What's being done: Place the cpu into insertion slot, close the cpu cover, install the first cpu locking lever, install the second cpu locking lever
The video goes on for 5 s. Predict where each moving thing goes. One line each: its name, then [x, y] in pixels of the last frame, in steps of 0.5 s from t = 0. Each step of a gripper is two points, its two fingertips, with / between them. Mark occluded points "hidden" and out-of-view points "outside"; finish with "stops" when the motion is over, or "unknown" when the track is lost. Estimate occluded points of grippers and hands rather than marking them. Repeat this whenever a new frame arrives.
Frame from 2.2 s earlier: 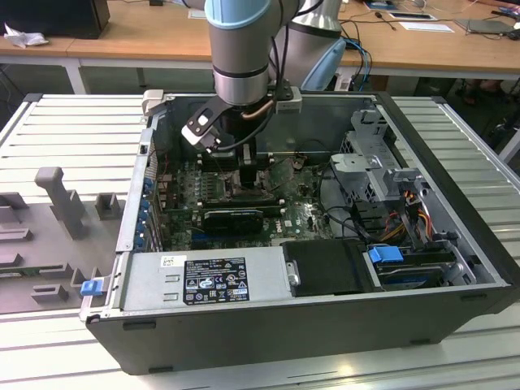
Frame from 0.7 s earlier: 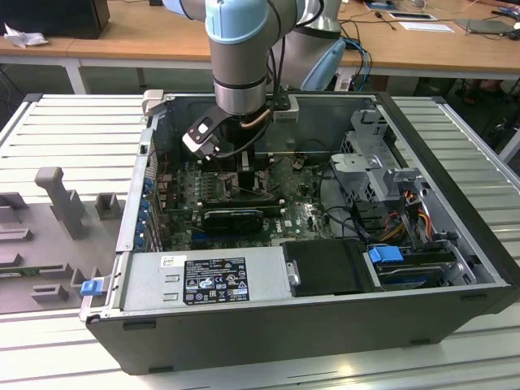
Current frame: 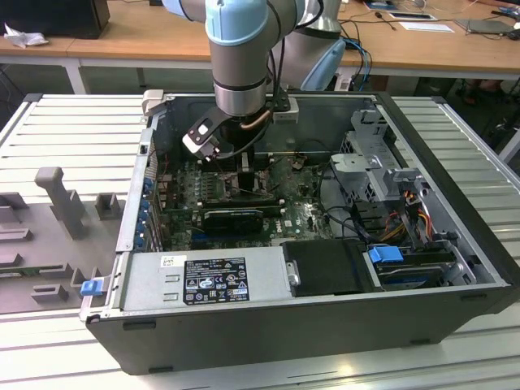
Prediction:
gripper: [246, 195]/[245, 179] [247, 196]/[245, 177] [247, 192]/[245, 174] [246, 183]/[246, 178] [246, 178]/[246, 178] [246, 177]/[246, 177] [246, 175]/[246, 175] [248, 174]/[248, 174] [251, 174]/[251, 174] [252, 172]/[252, 172] [256, 170]/[256, 169]

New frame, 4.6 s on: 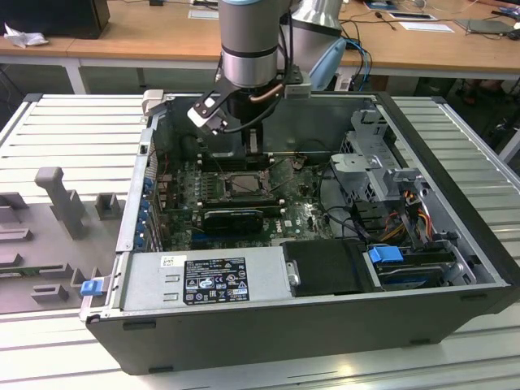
gripper: [253, 170]/[253, 170] [256, 168]/[256, 168] [257, 163]/[257, 163] [266, 163]/[266, 163] [280, 163]/[280, 163] [282, 163]/[282, 163] [286, 163]/[286, 163] [293, 164]/[293, 164] [302, 165]/[302, 165] [303, 169]/[303, 169] [300, 169]/[300, 169]

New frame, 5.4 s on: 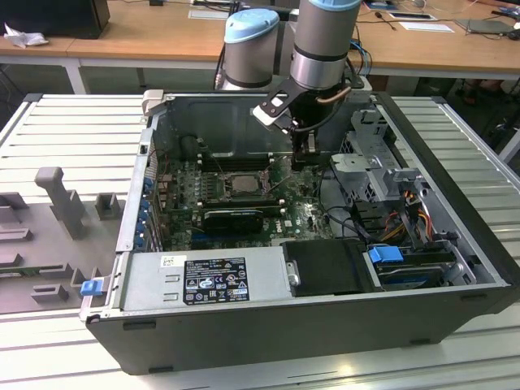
metal CPU socket cover: [278, 173] [276, 172] [275, 172] [268, 174] [260, 178] [252, 181] [246, 184] stops
gripper: [297, 169]/[297, 169] [295, 169]/[295, 169] [292, 170]/[292, 169] [287, 170]/[287, 169] [281, 170]/[281, 170] [275, 170]/[275, 170] [264, 171]/[264, 171] [260, 175]/[259, 175] [255, 176]/[255, 176] [248, 177]/[248, 176] [244, 177]/[244, 177]

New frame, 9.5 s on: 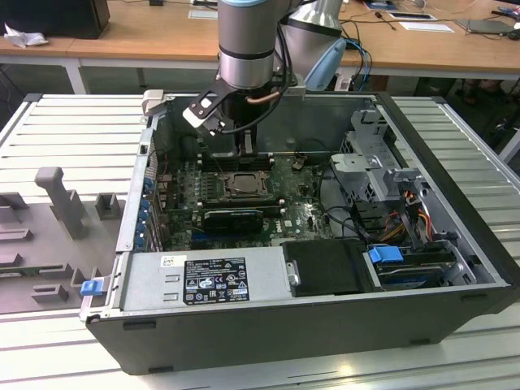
gripper: [244, 171]/[244, 171] [244, 170]/[244, 170] [244, 170]/[244, 169] [244, 169]/[244, 169] [244, 169]/[244, 168] [244, 168]/[244, 168] [244, 167]/[244, 167] [244, 164]/[244, 164] [244, 160]/[244, 160] [245, 158]/[245, 157] [245, 155]/[245, 155]

